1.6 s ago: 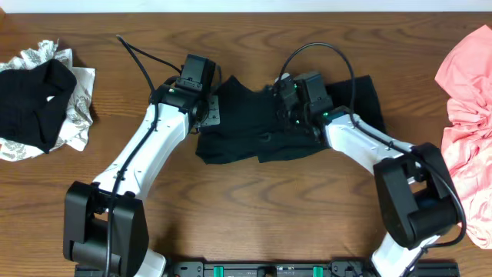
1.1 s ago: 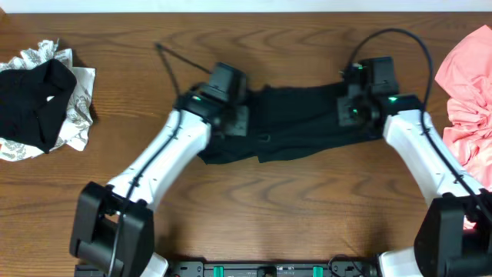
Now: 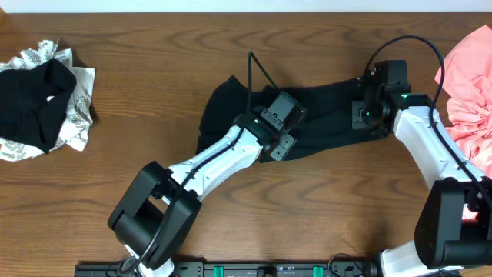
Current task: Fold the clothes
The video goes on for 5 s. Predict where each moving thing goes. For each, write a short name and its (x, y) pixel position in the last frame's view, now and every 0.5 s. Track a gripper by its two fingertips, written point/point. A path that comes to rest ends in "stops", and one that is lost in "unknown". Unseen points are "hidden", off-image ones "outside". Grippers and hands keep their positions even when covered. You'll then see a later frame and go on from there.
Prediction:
black shirt: (289, 121) (289, 121) (289, 121) (289, 121) (284, 117) (280, 115) stops
robot's left gripper: (270, 130)/(287, 144) (268, 125)/(284, 138) (264, 124)/(275, 133) (267, 114)/(278, 122) (250, 110)/(260, 118) (238, 100)/(253, 110) (217, 109)/(237, 113) (210, 123)/(233, 133) (217, 125)/(238, 138) (219, 121)/(238, 131) (215, 120)/(233, 130)

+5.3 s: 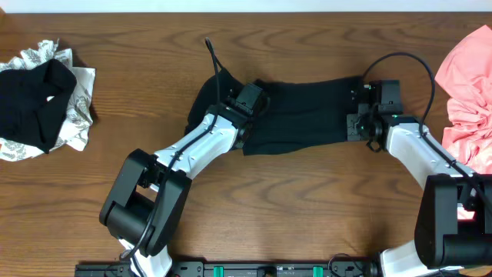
black shirt: (280, 115) (280, 115) (278, 115) (278, 115) (278, 115) (278, 115) (278, 115) (278, 115) (277, 116) (273, 123) (269, 127)
robot's left gripper: (215, 120)/(234, 130) (216, 125)/(234, 134) (215, 122)/(220, 124) (215, 103)/(225, 107) (188, 87)/(212, 92) (201, 105)/(226, 104) (196, 122)/(219, 120) (194, 134)/(214, 132) (194, 143)/(212, 141) (189, 166)/(207, 164) (186, 140)/(213, 136)
robot's right gripper: (355, 125)/(355, 125) (355, 126)/(355, 126) (355, 125)/(355, 125) (355, 126)/(355, 126) (355, 126)/(356, 126) (338, 123)/(347, 120) (334, 128)/(340, 126) (338, 140)/(342, 139) (338, 143)/(344, 142) (342, 154)/(352, 153) (343, 109)/(362, 107)

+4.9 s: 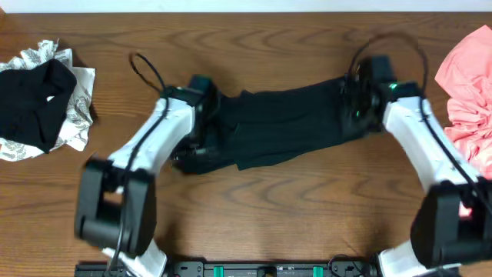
robot's left gripper: (185, 158)/(210, 155) (193, 80)/(222, 77) (185, 86)/(214, 83) (169, 90)/(197, 85) (187, 82)/(214, 80) (198, 80)/(223, 82) (197, 76)/(220, 83) (201, 83)/(218, 88) stops
robot's right gripper: (342, 128)/(359, 127) (341, 70)/(359, 67) (332, 103)/(343, 100) (336, 123)/(345, 121) (336, 105)/(352, 102) (341, 82)/(363, 79) (338, 73)/(361, 69) (338, 77)/(361, 73) (345, 81)/(366, 78) (346, 79)/(367, 76) (339, 86)/(359, 83)

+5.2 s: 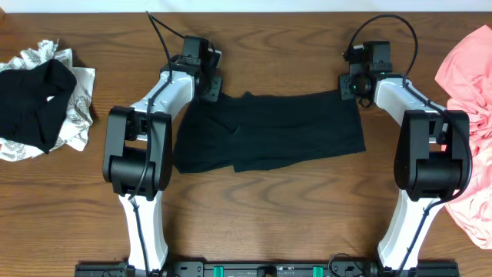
robot's left gripper: (206, 84)/(215, 87) (206, 84)/(215, 87) (206, 84)/(215, 87) (206, 84)/(215, 87) (206, 84)/(215, 87) (206, 84)/(215, 87) (211, 85)/(211, 85) (209, 78)/(209, 79) (207, 81)/(207, 82) (203, 91)/(204, 91) (202, 101)/(202, 101)
robot's right gripper: (342, 86)/(354, 84) (339, 92)/(366, 88) (337, 93)/(364, 88) (337, 90)/(362, 85) (335, 97)/(358, 92) (341, 97)/(350, 95) (341, 97)/(349, 95) (345, 94)/(345, 94) (345, 93)/(345, 93) (348, 87)/(348, 87) (348, 98)/(348, 98)

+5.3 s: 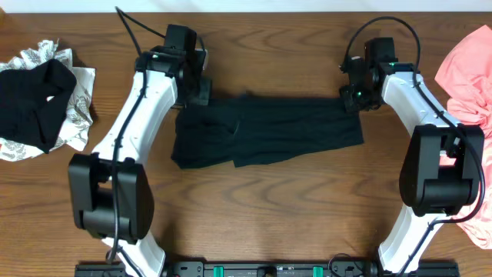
black shirt: (265, 130) (265, 135) (265, 140) (266, 144) (266, 145) (265, 146) (268, 147) (277, 146) stops
robot's left gripper: (199, 95)/(199, 95) (202, 105)/(203, 105) (208, 119)/(209, 119) (207, 135)/(208, 135) (207, 136)/(208, 136) (207, 137)/(208, 137) (201, 137)/(205, 136) (191, 137)/(201, 137) (199, 123)/(206, 122) (228, 123)/(233, 123) (227, 135)/(232, 135)
robot's right gripper: (349, 103)/(349, 103) (349, 112)/(349, 112) (350, 122)/(350, 122) (350, 128)/(350, 128) (348, 134)/(348, 134) (343, 138)/(343, 138) (340, 149)/(351, 148) (339, 147)/(363, 145) (342, 123)/(367, 121) (342, 117)/(342, 117) (339, 147)/(339, 147)

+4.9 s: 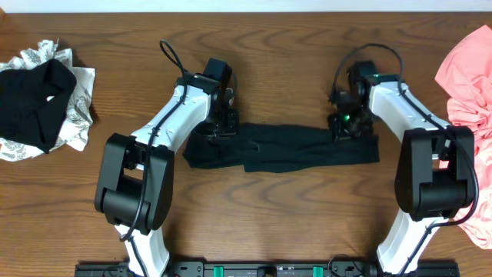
black shirt: (278, 146) (280, 143) (281, 140) (282, 138) (282, 138) (283, 138) (285, 138) (279, 135) (277, 135) stops
robot's left gripper: (227, 135)/(232, 135) (224, 138)/(229, 138) (228, 131)/(231, 131) (225, 126)/(229, 126) (221, 133)/(225, 133) (220, 134)/(224, 134) (219, 133)/(223, 133) (212, 124)/(225, 123) (213, 107)/(232, 107) (221, 111)/(239, 112) (221, 111)/(239, 112)
robot's right gripper: (337, 142)/(337, 142) (350, 155)/(350, 155) (348, 134)/(348, 134) (338, 124)/(338, 124) (338, 127)/(340, 127) (344, 133)/(353, 131) (364, 131)/(383, 129) (365, 113)/(397, 112) (365, 116)/(395, 118) (358, 126)/(385, 127) (353, 126)/(371, 127)

